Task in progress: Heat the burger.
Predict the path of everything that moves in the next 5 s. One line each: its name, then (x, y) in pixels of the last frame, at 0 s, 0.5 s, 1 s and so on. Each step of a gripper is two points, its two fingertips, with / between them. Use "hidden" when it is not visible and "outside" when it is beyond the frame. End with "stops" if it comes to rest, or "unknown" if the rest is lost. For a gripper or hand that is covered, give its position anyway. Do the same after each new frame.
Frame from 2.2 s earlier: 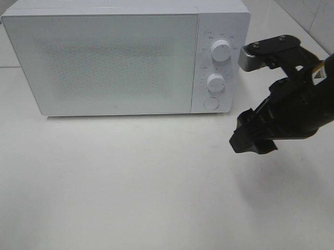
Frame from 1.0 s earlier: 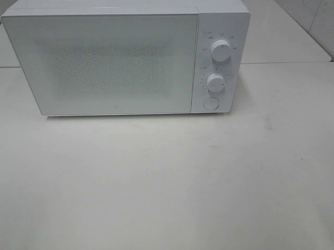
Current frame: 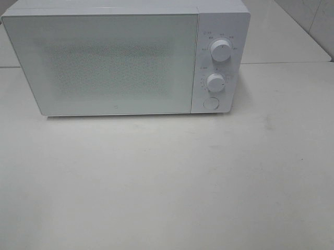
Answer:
black robot gripper: outside outside outside outside (323, 26)/(331, 25) (312, 30)/(320, 30) (280, 55)/(286, 55) (236, 106)/(241, 106) (214, 116)/(219, 116) (218, 111)/(223, 110) (229, 108)/(233, 104)

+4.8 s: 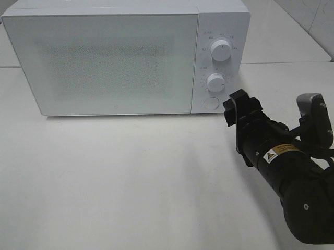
white microwave door: (106, 65) (106, 65) (106, 65) (106, 65) (106, 65) (106, 65) (106, 65) (105, 68) (94, 84) (73, 106) (67, 110)
black robot gripper: (228, 105)/(232, 101) (232, 112)/(236, 110) (229, 113)/(233, 112) (215, 111)/(219, 109) (207, 109)/(211, 107) (208, 103)/(211, 102) (208, 102)/(212, 101) (208, 103)/(212, 102) (208, 103)/(212, 102) (208, 102)/(212, 101) (209, 99)/(212, 98)

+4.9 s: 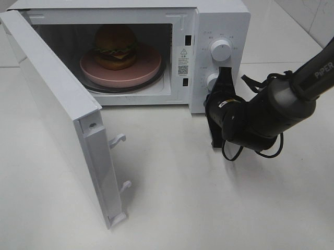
black robot gripper: (208, 98)/(211, 97) (212, 102)/(216, 100) (207, 120)/(210, 117) (209, 147)/(210, 141) (230, 150)/(231, 141) (247, 139)/(250, 122) (247, 154)/(253, 122) (245, 158)/(254, 119) (232, 144)/(240, 110) (188, 123)/(192, 95) (164, 107)/(168, 82)

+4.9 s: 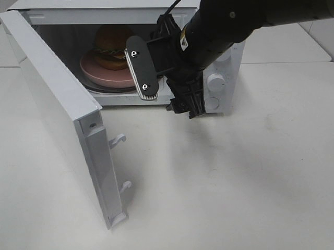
pink plate: (121, 65) (121, 65) (121, 65) (121, 65) (121, 65) (121, 65) (122, 67) (126, 69) (127, 77) (128, 86) (137, 95)
burger: (115, 47) (115, 47) (115, 47) (115, 47) (115, 47) (116, 47) (118, 47) (121, 49) (117, 59) (113, 69) (123, 77)
black robot gripper: (167, 108)/(171, 83) (154, 102)/(158, 78) (140, 101)/(143, 77) (127, 98)/(130, 74) (125, 101)/(128, 76) (131, 98)/(133, 77) (131, 88)/(132, 79) (135, 88)/(135, 81) (144, 91)/(145, 84) (154, 94)/(154, 87) (169, 102)/(168, 95)

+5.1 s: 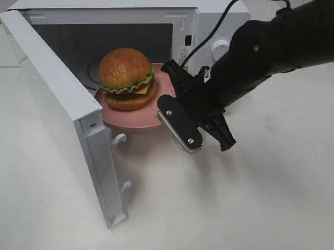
pink plate: (140, 98) (160, 108) (181, 114) (208, 120) (264, 122) (320, 112) (333, 103) hidden hidden hidden hidden
burger: (127, 79) (149, 86) (170, 88) (196, 90) (257, 90) (307, 90) hidden hidden hidden hidden hidden
black robot gripper: (174, 105)/(173, 97) (198, 118)/(197, 111) (217, 139)/(213, 134) (243, 158)/(237, 152) (295, 162)/(291, 152) (333, 145)/(333, 137) (333, 133)/(333, 125) outside (333, 183)/(333, 173) (333, 189)/(333, 177) (333, 191)/(333, 173)

